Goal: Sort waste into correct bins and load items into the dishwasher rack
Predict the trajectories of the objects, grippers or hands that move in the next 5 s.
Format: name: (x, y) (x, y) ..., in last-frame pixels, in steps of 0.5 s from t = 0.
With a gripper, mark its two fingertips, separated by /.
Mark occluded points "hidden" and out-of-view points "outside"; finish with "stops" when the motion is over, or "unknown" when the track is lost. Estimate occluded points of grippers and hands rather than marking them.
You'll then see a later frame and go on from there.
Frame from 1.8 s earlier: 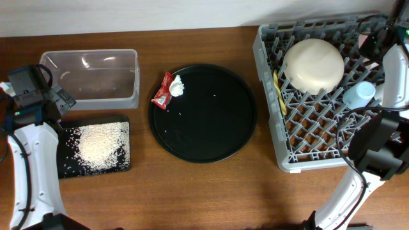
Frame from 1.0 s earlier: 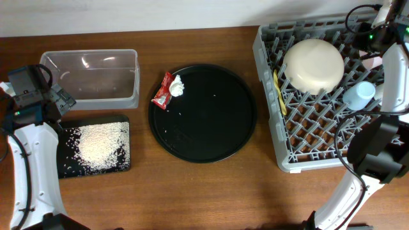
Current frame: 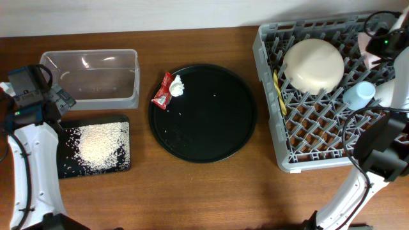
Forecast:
pink bowl: (371, 50) (363, 53) (357, 56) (360, 57) (362, 59) stops
robot's left gripper: (29, 125)/(58, 101) (29, 125)/(58, 101) (29, 125)/(58, 101) (29, 125)/(58, 101) (29, 125)/(58, 101) (29, 125)/(58, 101) (29, 125)/(58, 101) (36, 122)/(64, 98) (113, 80)/(145, 76) (160, 73)/(185, 78) (172, 83)/(189, 87)
robot's right gripper: (376, 46)/(376, 46) (356, 48)/(357, 48) (339, 47)/(340, 47) (339, 54)/(339, 54) (349, 55)/(350, 55) (357, 47)/(357, 47) (273, 48)/(277, 48) (222, 65)/(252, 64) (260, 52)/(289, 63) stops

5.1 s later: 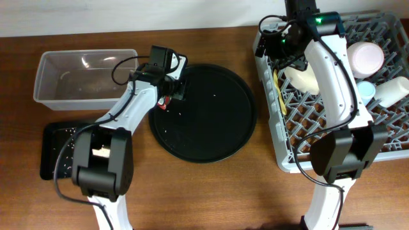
red snack wrapper: (164, 91) (165, 89) (165, 89) (165, 89) (165, 89) (165, 90) (167, 91) (167, 90) hidden (107, 86) (107, 86)
robot's left gripper: (172, 84)/(189, 88) (179, 87)/(180, 87) (143, 65)/(143, 65) (102, 68)/(132, 66) (150, 81)/(169, 86) (159, 92)/(177, 98) (166, 97)/(177, 101) (171, 85)/(171, 85) (128, 60)/(128, 60) (89, 69)/(121, 67) (55, 62)/(99, 57)

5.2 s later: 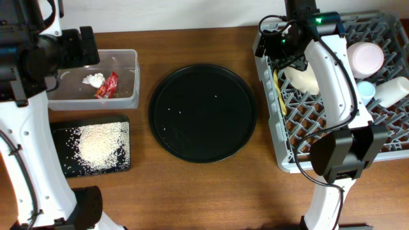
robot's left gripper: (46, 49)/(92, 43) (46, 49)/(92, 43) (46, 49)/(92, 43) (46, 49)/(92, 43) (46, 49)/(92, 43) (46, 49)/(92, 43) (46, 49)/(92, 43) (43, 40)/(89, 33) (71, 116)/(114, 114) (89, 144)/(129, 143) (101, 148)/(137, 147)
robot's right gripper: (259, 53)/(287, 63) (248, 51)/(279, 58) (301, 22)/(348, 22) (306, 108)/(345, 110) (299, 131)/(334, 133) (292, 137)/(325, 138) stops

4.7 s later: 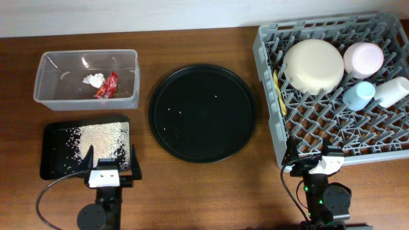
robot's left gripper: (93, 146)/(132, 144) (101, 148)/(137, 147) stops

